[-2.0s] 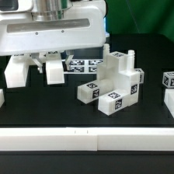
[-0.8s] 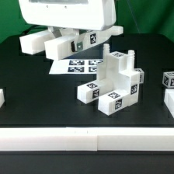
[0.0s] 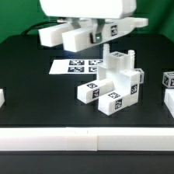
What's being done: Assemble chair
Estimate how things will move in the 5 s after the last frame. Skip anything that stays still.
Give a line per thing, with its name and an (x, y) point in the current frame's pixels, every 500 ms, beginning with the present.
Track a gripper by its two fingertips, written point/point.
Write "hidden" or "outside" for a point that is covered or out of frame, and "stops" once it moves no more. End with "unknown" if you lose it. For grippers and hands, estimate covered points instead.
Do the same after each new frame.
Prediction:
white chair back: (97, 29) (107, 36) (123, 32) (125, 34) (126, 37) (127, 38) (129, 37) (129, 38) (129, 38) (129, 39) (130, 39)
gripper: (88, 41)/(99, 42) (93, 48)/(105, 50) (109, 43)/(121, 45) (111, 45)/(123, 47) (114, 48)/(126, 50) (113, 49)/(125, 51) (115, 47)/(127, 49) (115, 48)/(127, 50) (118, 48)/(129, 51) (114, 49)/(125, 51) (115, 49)/(126, 52)

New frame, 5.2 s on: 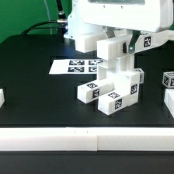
white chair back: (131, 39) (130, 43) (129, 45) (128, 45) (129, 46) (132, 51) (137, 61) (137, 61) (136, 61) (130, 60) (128, 59)
white chair seat with legs: (113, 84) (113, 83) (112, 84) (111, 84) (112, 84) (114, 82) (118, 77) (118, 77) (117, 78) (116, 83) (114, 84)
gripper: (116, 49)/(127, 52) (116, 55)/(127, 58) (114, 54)/(125, 56) (114, 57)/(125, 60) (115, 57)/(127, 60) (112, 57)/(131, 61) (109, 56)/(134, 62) (113, 48)/(140, 52) (107, 44)/(133, 47) (99, 50)/(125, 54) (92, 55)/(119, 59)

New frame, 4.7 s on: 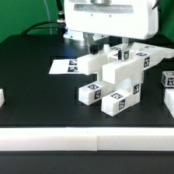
white chair back: (128, 59) (127, 60) (127, 60) (127, 60) (127, 60) (127, 60) (127, 60) (127, 60) (117, 65) (108, 70) (107, 71)
white chair seat with legs: (115, 84) (114, 85) (114, 85) (114, 85) (114, 85) (114, 85) (114, 85) (114, 85) (107, 92) (101, 98) (100, 100)
gripper: (96, 54)/(121, 58) (90, 53)/(116, 57) (109, 32)/(140, 31) (110, 33)/(140, 32) (141, 36)/(169, 35) (148, 37)/outside (160, 44)/outside (148, 51)/outside (135, 53)/(162, 55) (129, 55)/(157, 55) (134, 55)/(163, 55)

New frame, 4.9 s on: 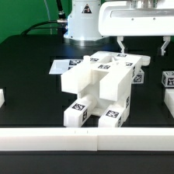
white chair back: (108, 71) (106, 72) stops
white chair seat with legs: (100, 100) (97, 101) stops
white cube nut with tags: (169, 79) (169, 79) (169, 79) (169, 79) (169, 79) (169, 79) (166, 75) (160, 50) (158, 49) (148, 34) (140, 34)
gripper: (130, 55)/(159, 55) (144, 58)/(172, 57) (152, 60)/outside (161, 71)/outside (157, 78)/outside (165, 77)/outside (161, 73)/(172, 73) (153, 46)/(166, 45) (152, 48)/(165, 47) (141, 32)/(155, 31) (133, 32)/(147, 31)

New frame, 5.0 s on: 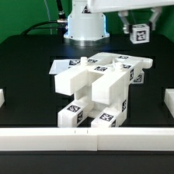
white cube nut with tags: (140, 34) (129, 35) (122, 40) (117, 46) (112, 52) (115, 53) (118, 54) (117, 55) (119, 56) (121, 56) (121, 56)
gripper: (133, 32)/(147, 31) (118, 34)/(133, 32) (100, 42)/(116, 41) (93, 42)/(110, 41) (102, 50)/(119, 48) (108, 50)/(124, 49) (109, 51)/(125, 51) (108, 52)/(125, 52) (109, 53)/(126, 52) (110, 53)/(126, 52) (112, 53)/(129, 53)

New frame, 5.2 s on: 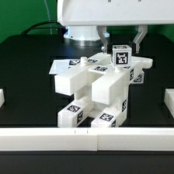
white cube nut with tags: (122, 56) (120, 54) (119, 55) (118, 58) (116, 58) stops
gripper: (112, 53)/(129, 52) (111, 51)/(127, 51) (110, 53)/(126, 53) (108, 55)/(125, 55) (107, 55)/(124, 55) (107, 55)/(124, 55) (107, 55)/(124, 56) (109, 54)/(124, 56) (110, 54)/(123, 57) (114, 54)/(123, 57) (109, 53)/(130, 59)

